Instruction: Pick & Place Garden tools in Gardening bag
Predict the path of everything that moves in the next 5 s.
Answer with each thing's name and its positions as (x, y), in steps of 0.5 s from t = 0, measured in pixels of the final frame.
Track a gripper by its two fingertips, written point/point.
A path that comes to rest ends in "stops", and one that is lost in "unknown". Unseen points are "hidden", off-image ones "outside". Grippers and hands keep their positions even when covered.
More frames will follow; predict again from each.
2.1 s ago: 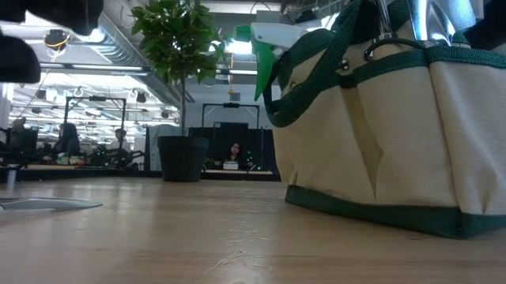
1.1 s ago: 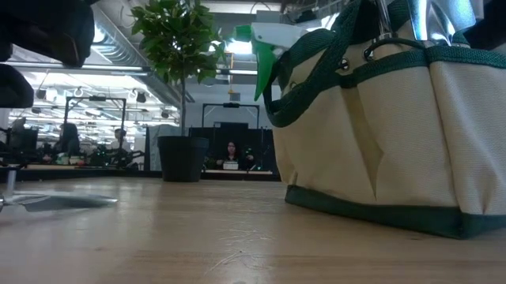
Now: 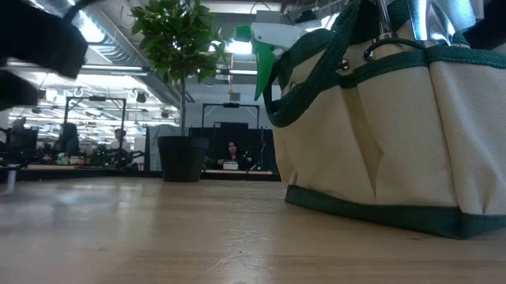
narrow trowel with wooden handle: hidden (111, 11) hidden hidden hidden hidden (275, 8) (277, 16) (278, 24) (303, 11) (295, 12)
green and white spray bottle: (283, 69) (283, 69) (283, 69) (283, 69) (283, 69) (283, 69) (283, 69) (282, 69) (281, 69) (282, 57) (283, 63)

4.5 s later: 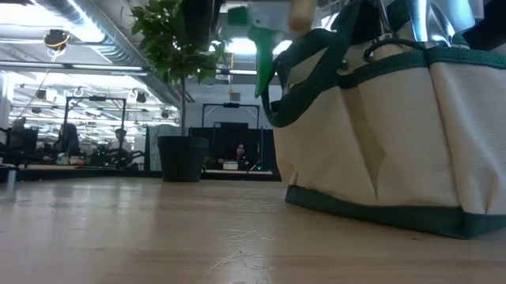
narrow trowel with wooden handle: (303, 11) (295, 12) (287, 14) (286, 14) (299, 17) (310, 21) (318, 25) (325, 29) (330, 32) (327, 30) (308, 24)
green and white spray bottle: (282, 57) (283, 63) (283, 68) (284, 69) (291, 67) (298, 66) (304, 65) (311, 65) (317, 65) (315, 65) (311, 66)
left gripper: outside outside outside outside outside outside outside outside (240, 48)/(229, 71) (249, 66)/(240, 86) (256, 86)/(249, 102)

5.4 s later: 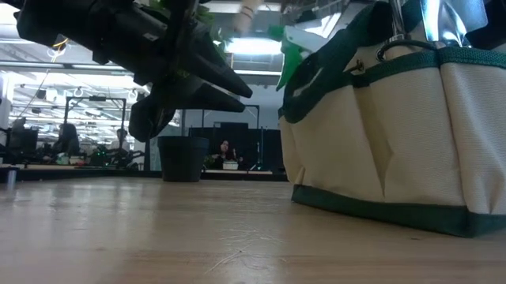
narrow trowel with wooden handle: (248, 11) (288, 20) (286, 28) (283, 38) (285, 33) (290, 14) hidden hidden hidden hidden hidden
green and white spray bottle: (307, 69) (307, 68) (308, 66) (308, 65) (310, 63) (323, 58) stops
left gripper: (251, 95)/(244, 109) (261, 80)/(254, 97) (266, 91)/(260, 105) (268, 86)/(260, 100) (266, 83)/(259, 99) (264, 79)/(257, 95) (263, 52)/(258, 69) (255, 45)/(251, 65) (257, 44)/(252, 64) (258, 52)/(252, 72) (259, 74)/(251, 92)

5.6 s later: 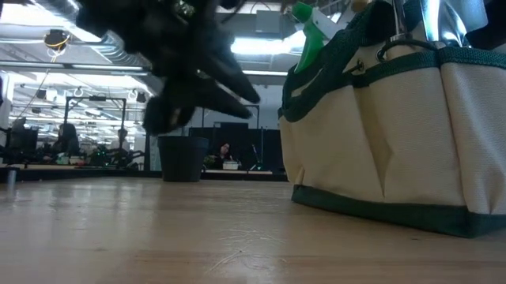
narrow trowel with wooden handle: (360, 4) (368, 5) (376, 6) (390, 7) (390, 6) (363, 19) (370, 25) (395, 35) (400, 47) (404, 45) (413, 49)
beige and green canvas gardening bag: (406, 128) (418, 128) (429, 128) (431, 127) (429, 126) (429, 126) (430, 126) (432, 126) (435, 128) (436, 128) (440, 128)
green and white spray bottle: (323, 58) (352, 56) (381, 53) (384, 57) (380, 62) (383, 64) (387, 65) (383, 65) (386, 77) (387, 77) (392, 77)
left gripper: (259, 99)/(251, 115) (310, 96)/(301, 113) (360, 93)/(351, 110) (367, 92)/(359, 110) (363, 91)/(356, 108) (363, 89)/(356, 107) (364, 87)/(357, 105) (359, 74)/(356, 88) (355, 99)/(350, 109) stops

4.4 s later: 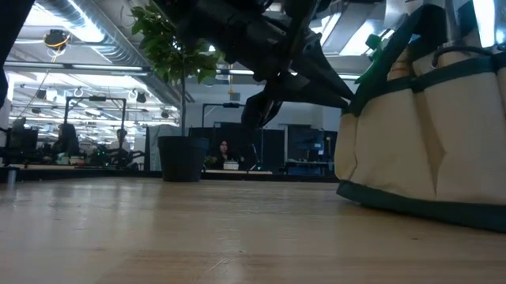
narrow trowel with wooden handle: (402, 44) (411, 47) (418, 54) (417, 55) (423, 60) (425, 60) (424, 60) (423, 60) (423, 60) (422, 61) (420, 64)
beige and green canvas gardening bag: (435, 128) (439, 128) (443, 129) stops
green and white spray bottle: (386, 77) (391, 77) (397, 77) stops
left gripper: (355, 97)/(349, 106) (352, 98)/(346, 108) (353, 97)/(347, 106) (354, 96)/(348, 105) (354, 95)/(349, 104) (355, 95)/(349, 103) (312, 88)/(307, 96) (336, 0)/(329, 2) (362, 0)/(357, 5) (385, 0)/(382, 7) (400, 0)/(397, 4)
right gripper: outside outside (413, 14)/(405, 13) (410, 18)/(403, 16) (415, 23)/(406, 20) (417, 21)/(407, 19) (420, 28)/(401, 21) outside outside outside outside

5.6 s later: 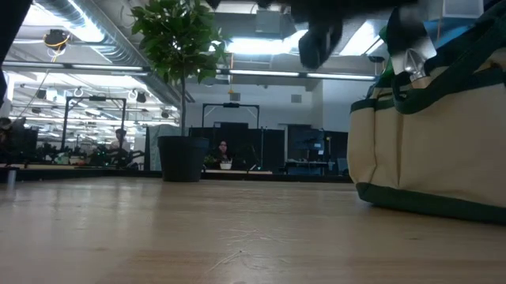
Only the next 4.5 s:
left gripper: (419, 0)/(415, 2) outside outside outside (403, 0)/(397, 0) (415, 0)/(410, 0) outside (412, 0)/(406, 1) (413, 0)/(409, 6) (411, 0)/(405, 0)

